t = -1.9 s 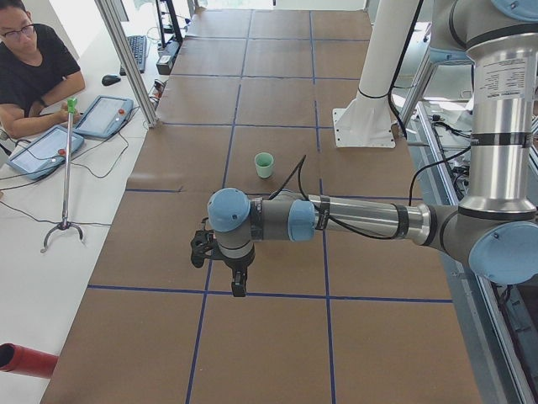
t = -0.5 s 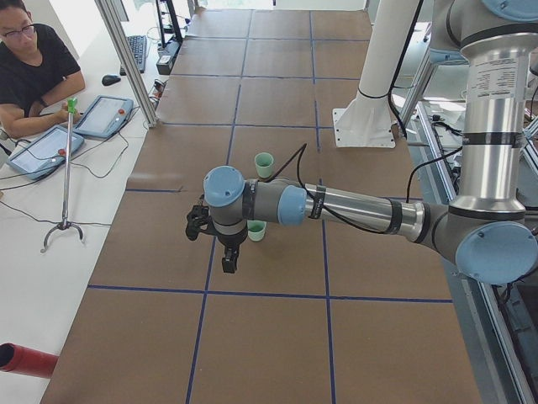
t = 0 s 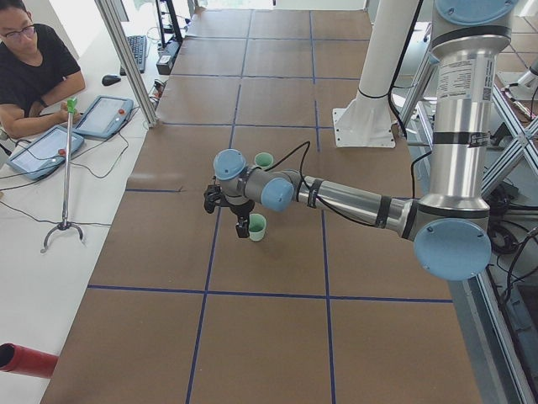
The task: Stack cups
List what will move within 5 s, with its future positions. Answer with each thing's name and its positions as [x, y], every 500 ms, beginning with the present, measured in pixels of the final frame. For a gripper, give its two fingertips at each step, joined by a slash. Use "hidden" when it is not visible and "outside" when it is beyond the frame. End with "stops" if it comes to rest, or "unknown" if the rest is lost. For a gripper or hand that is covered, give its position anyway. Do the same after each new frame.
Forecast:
light green cup: [256, 227] [256, 227] [256, 227] [256, 227] [255, 217] [254, 203] [258, 185] [262, 167] [264, 157] [264, 160] [264, 162]
robot's left gripper: [250, 231]/[253, 209] [253, 237]/[255, 215] [255, 244]/[256, 222] [255, 249]/[256, 228] [257, 242]/[258, 233] [257, 210]/[257, 210] [258, 172]/[258, 171] [268, 157]/[268, 157] [269, 158]/[268, 157] [269, 157]/[269, 156] [271, 158]/[267, 153]

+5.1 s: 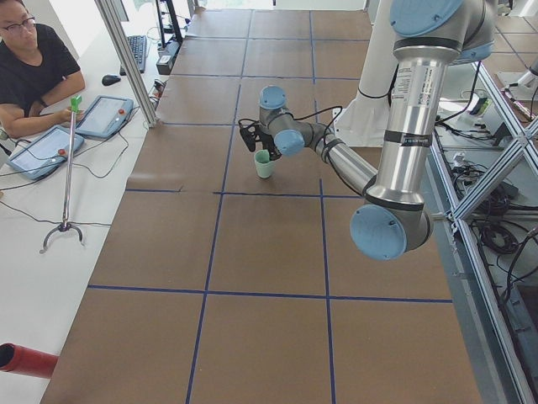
robot's left gripper: [272, 160]/[266, 149] [267, 171]/[263, 160] [259, 222]/[259, 207] [252, 286]/[255, 265] [245, 305]/[249, 273] [249, 304]/[250, 272] [249, 302]/[251, 270] [250, 299]/[253, 268] [253, 298]/[256, 267] stops

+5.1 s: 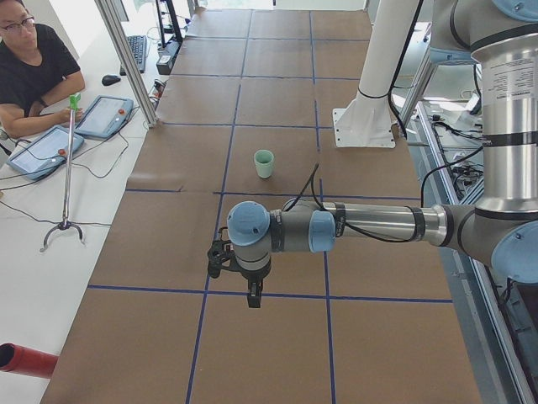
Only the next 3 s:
robot's left gripper: [257, 301]/[260, 269] [258, 302]/[261, 270] [252, 296]/[256, 265] [249, 294]/[253, 263] [246, 290]/[251, 259] [240, 284]/[246, 254] [240, 286]/[246, 256]

